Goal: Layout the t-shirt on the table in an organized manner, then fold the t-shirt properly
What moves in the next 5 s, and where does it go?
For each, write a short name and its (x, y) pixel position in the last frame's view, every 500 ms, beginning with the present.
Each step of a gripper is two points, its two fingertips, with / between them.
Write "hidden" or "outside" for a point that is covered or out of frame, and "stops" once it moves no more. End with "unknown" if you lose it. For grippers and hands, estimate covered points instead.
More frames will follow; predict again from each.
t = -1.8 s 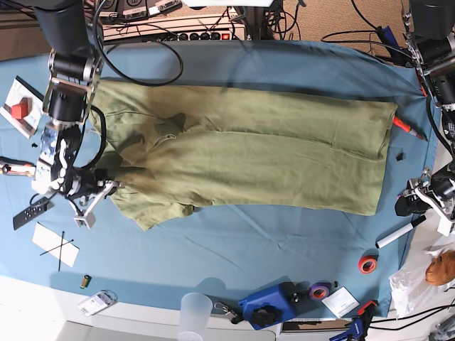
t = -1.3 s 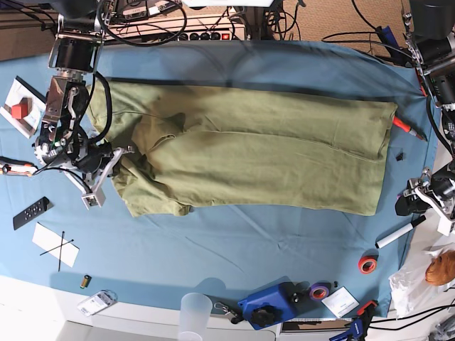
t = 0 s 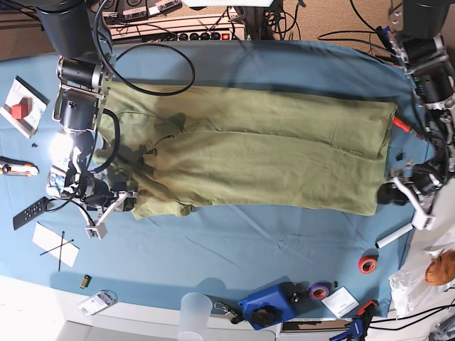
olive green t-shirt: (238, 149) (238, 149) (238, 149) (238, 149) (238, 150) (238, 150) (235, 139) (238, 124) (237, 119) (234, 118) (234, 117)
robot's left gripper: (397, 206)/(383, 205) (383, 215)/(365, 212) (387, 206)/(370, 204) (369, 206)/(365, 206) (361, 204)/(360, 204) (388, 209)/(387, 209) (386, 176)/(385, 176) (385, 164)/(385, 164) (401, 160)/(400, 160) (401, 141)/(396, 144) (402, 146)/(395, 148)
robot's right gripper: (134, 197)/(123, 197) (138, 195)/(127, 195) (139, 193)/(128, 193) (139, 191)/(138, 191) (137, 209)/(136, 209) (136, 207)/(135, 207) (122, 176)/(120, 176) (96, 137)/(95, 137) (101, 107)/(100, 108) (100, 101)/(93, 103) (105, 100)/(96, 103)

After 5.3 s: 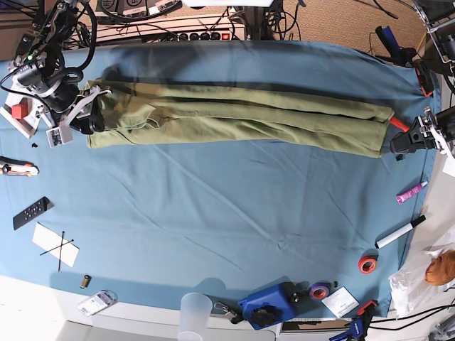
olive green t-shirt: (234, 117) (234, 117) (234, 117) (234, 117) (234, 117) (234, 118) (220, 119) (193, 116) (188, 116) stops
robot's left gripper: (402, 156)/(396, 155) (405, 157)/(394, 154) (391, 144)/(376, 140) (386, 140)/(370, 138) (377, 136)/(366, 136) (380, 143)/(377, 143) (344, 143)/(342, 141) (274, 128)/(271, 125) (207, 136)/(204, 132) (183, 137)/(169, 119) (205, 138)/(204, 137)
robot's right gripper: (105, 122)/(96, 124) (111, 113)/(93, 119) (111, 113)/(92, 118) (108, 111)/(90, 117) (108, 110)/(90, 115) (108, 112)/(90, 117) (108, 115)/(90, 121) (107, 120)/(89, 125) stops

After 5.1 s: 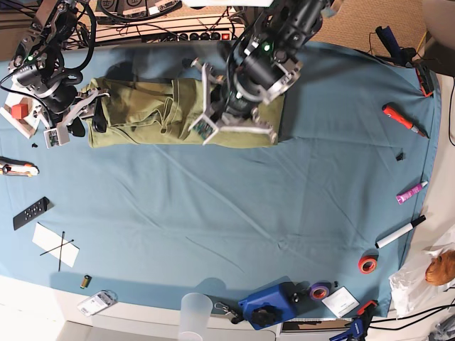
olive green t-shirt: (186, 114) (186, 113) (186, 113) (186, 113) (186, 113) (186, 113) (186, 113) (171, 117) (145, 123) (128, 128) (144, 126)
robot's left gripper: (212, 126)/(212, 126) (223, 107)/(222, 106) (222, 107)/(222, 106) (222, 107)/(222, 106) (222, 107)/(222, 106) (222, 107)/(222, 106) (221, 108)/(221, 107) (217, 105)/(217, 105) (167, 102)/(167, 101) (209, 124)/(208, 124) (294, 143)/(293, 143)
robot's right gripper: (107, 122)/(89, 127) (107, 122)/(88, 127) (82, 123)/(64, 125) (69, 122)/(50, 126) (74, 127)/(57, 131) (84, 118)/(76, 116) (115, 115)/(108, 114) (115, 112)/(114, 112) (61, 135)/(60, 135) (75, 144)/(73, 144) (115, 143)/(113, 144)

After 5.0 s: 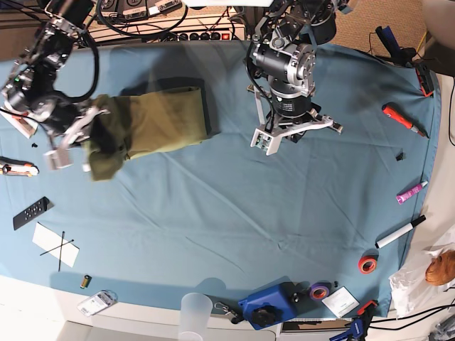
olive green t-shirt: (144, 126) (162, 118) (164, 119) (158, 123) (152, 124) (153, 123) (156, 121) (154, 121) (153, 128) stops
robot's left gripper: (294, 143)/(293, 143) (300, 145)/(299, 145) (299, 144)/(298, 144) (295, 143)/(294, 143) (216, 135)/(216, 134) (171, 128)/(170, 128) (158, 123)/(158, 123) (152, 131)/(152, 130) (170, 141)/(170, 141) (190, 183)/(190, 183) (274, 160)/(274, 160)
robot's right gripper: (115, 143)/(113, 144) (160, 118)/(158, 120) (168, 122)/(157, 130) (164, 137)/(152, 147) (95, 161)/(94, 161) (117, 131)/(116, 131) (146, 126)/(146, 127) (134, 145)/(134, 145) (97, 143)/(96, 143) (94, 137)/(94, 137) (103, 136)/(102, 137)

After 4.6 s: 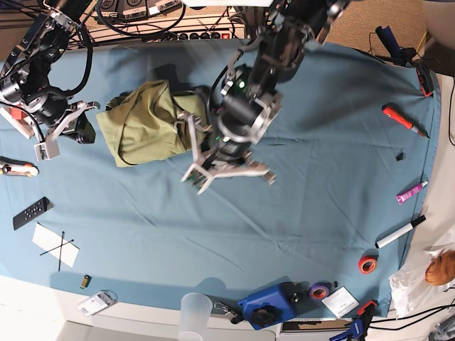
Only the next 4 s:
robot's left gripper: (210, 179)/(209, 179) (291, 159)/(290, 159) (336, 122)/(335, 122) (349, 62)/(349, 62) (349, 9)/(349, 9) outside outside outside outside
robot's right gripper: (95, 133)/(95, 133) (104, 132)/(103, 132) (108, 100)/(108, 100) (110, 50)/(109, 50) (108, 0)/(108, 0) outside outside outside outside

